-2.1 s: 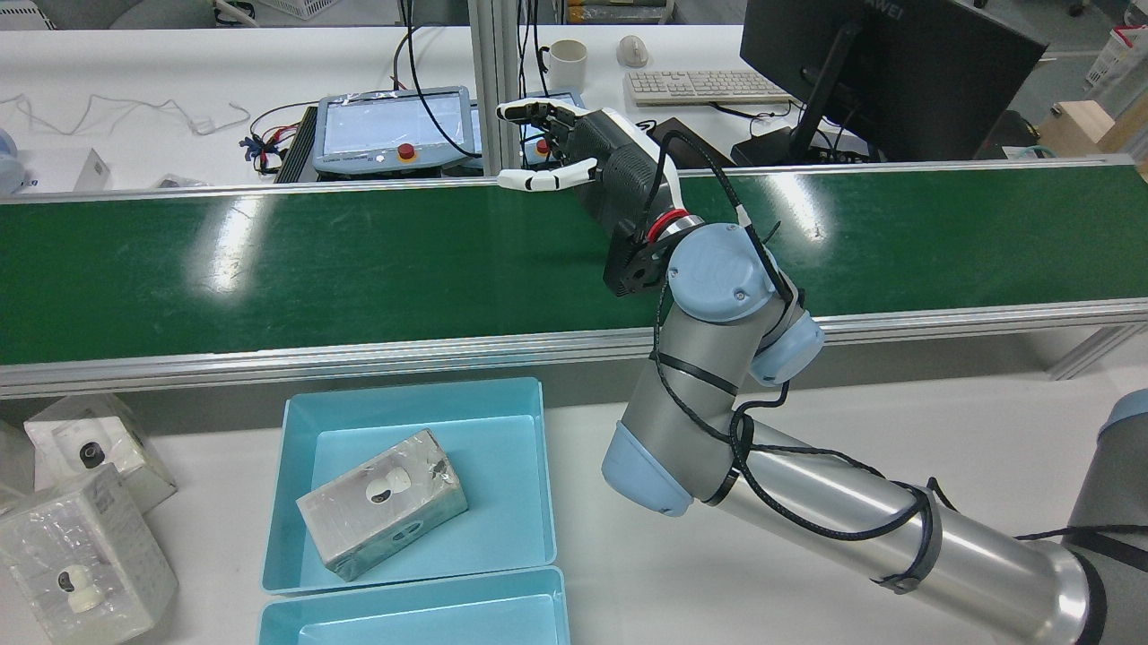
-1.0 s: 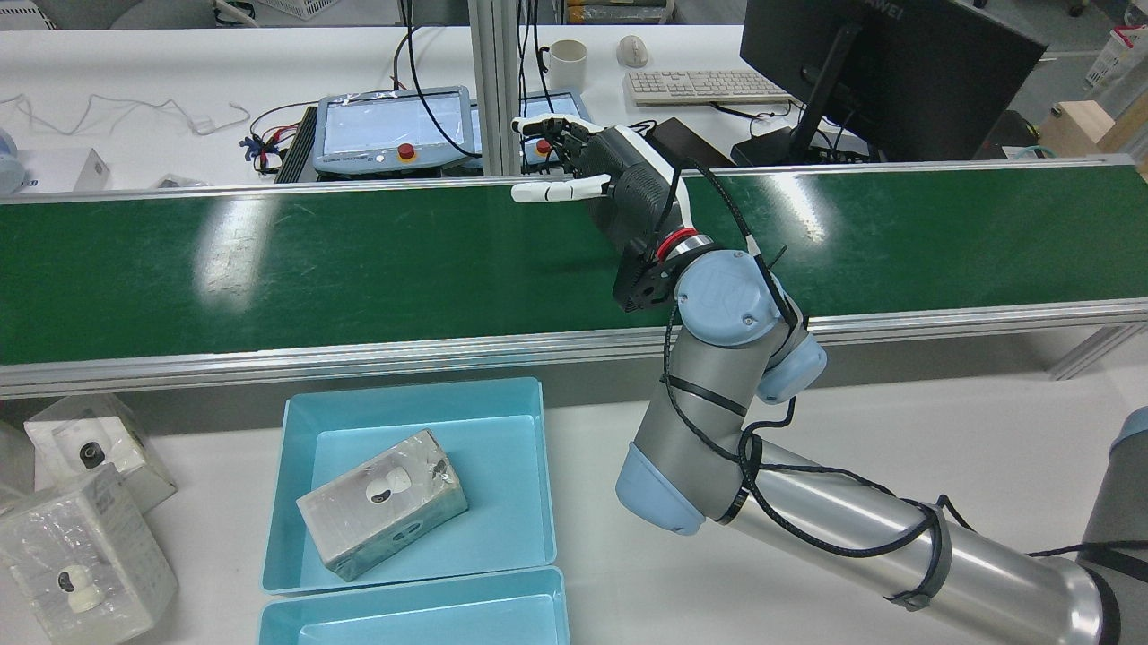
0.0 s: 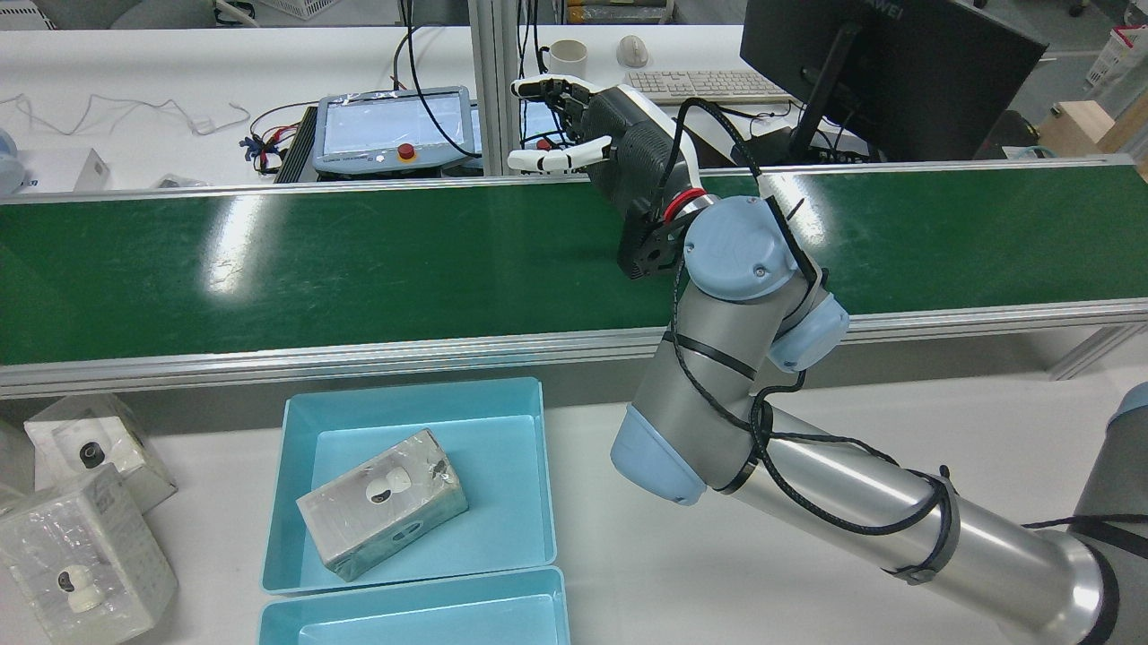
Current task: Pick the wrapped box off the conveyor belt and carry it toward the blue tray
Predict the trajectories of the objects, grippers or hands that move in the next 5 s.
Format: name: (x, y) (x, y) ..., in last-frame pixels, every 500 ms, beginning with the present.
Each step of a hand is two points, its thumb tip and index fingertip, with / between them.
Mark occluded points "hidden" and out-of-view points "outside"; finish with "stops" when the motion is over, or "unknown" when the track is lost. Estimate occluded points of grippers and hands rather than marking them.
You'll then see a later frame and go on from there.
plastic-wrapped white box: hidden (5, 237) (14, 230) (28, 218) (47, 208) (72, 206) (100, 204) (131, 202) (167, 200) (203, 199) (237, 197)
white computer mouse: (631, 50) (631, 50) (631, 50) (631, 50) (631, 50) (631, 50) (631, 50) (648, 49) (682, 46) stops
black and white robot hand: (509, 159)/(513, 88) (508, 171)/(503, 93) (504, 183)/(497, 99) (497, 195)/(495, 107) (493, 202)/(495, 113) (499, 197)/(501, 116) (502, 198)/(504, 116) (505, 198)/(506, 117) (507, 199)/(509, 120) (510, 206)/(515, 126) (513, 211)/(518, 132)
human hand: outside outside outside outside outside outside outside (663, 39)/(646, 44) (698, 52)/(684, 47) stops

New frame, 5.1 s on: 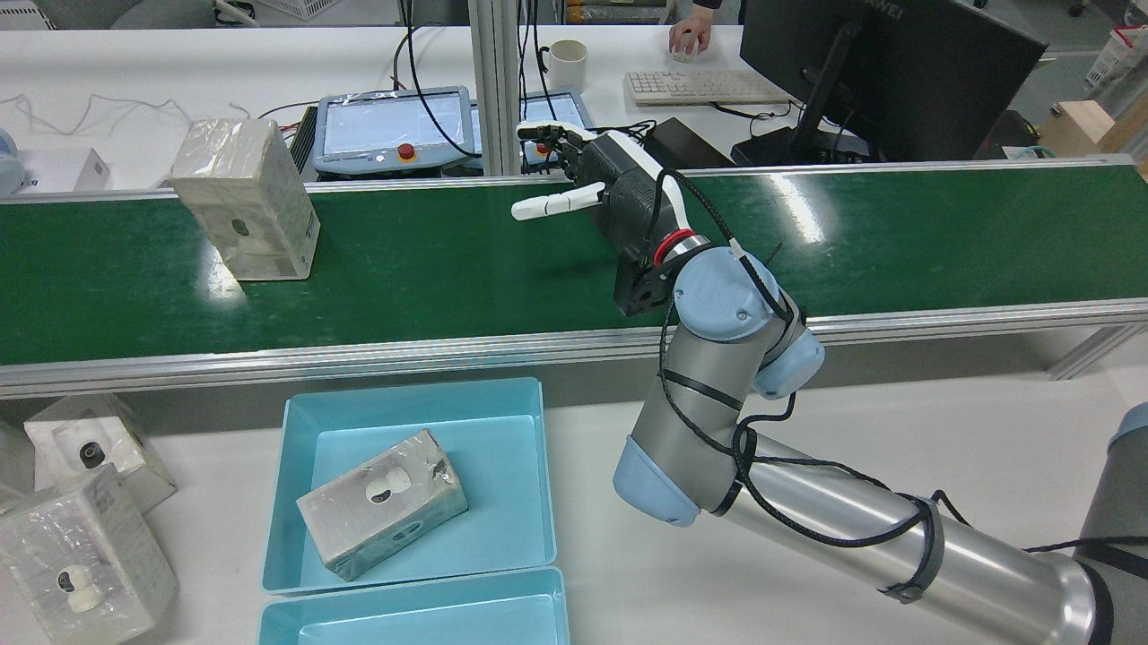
plastic-wrapped white box: (244, 197) (280, 195) (317, 195) (350, 193) (387, 192) (421, 191) (453, 190) (486, 189) (510, 185) (530, 181) (533, 189)
black and white robot hand: (513, 211)/(518, 133) (515, 213)/(521, 134) (518, 209)/(525, 134) (522, 208)/(529, 133) (523, 208)/(529, 133) (524, 210)/(529, 134) (524, 213)/(530, 137) (524, 216)/(531, 140) (528, 219)/(538, 136) (536, 222)/(549, 126) (534, 237)/(545, 127)

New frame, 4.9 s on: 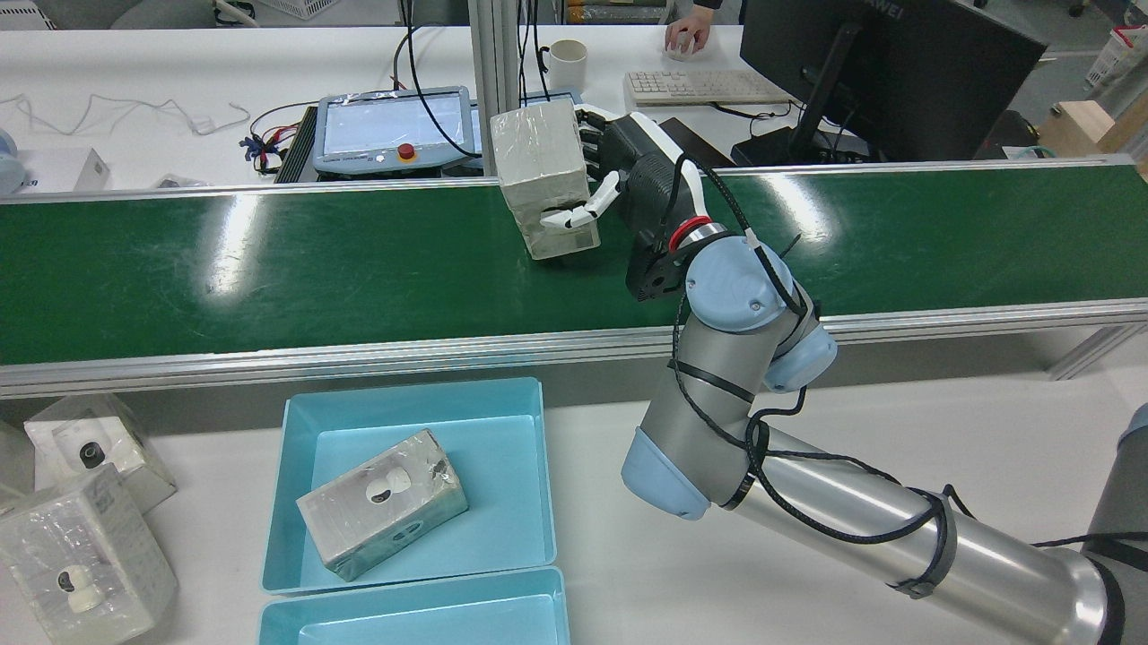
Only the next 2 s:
plastic-wrapped white box: (545, 177) (483, 234) (421, 291) (374, 370) (334, 453)
black and white robot hand: (542, 224)/(558, 118) (503, 287)/(495, 164) (465, 351)/(432, 209) (425, 378)/(395, 243) (383, 375)/(369, 263)

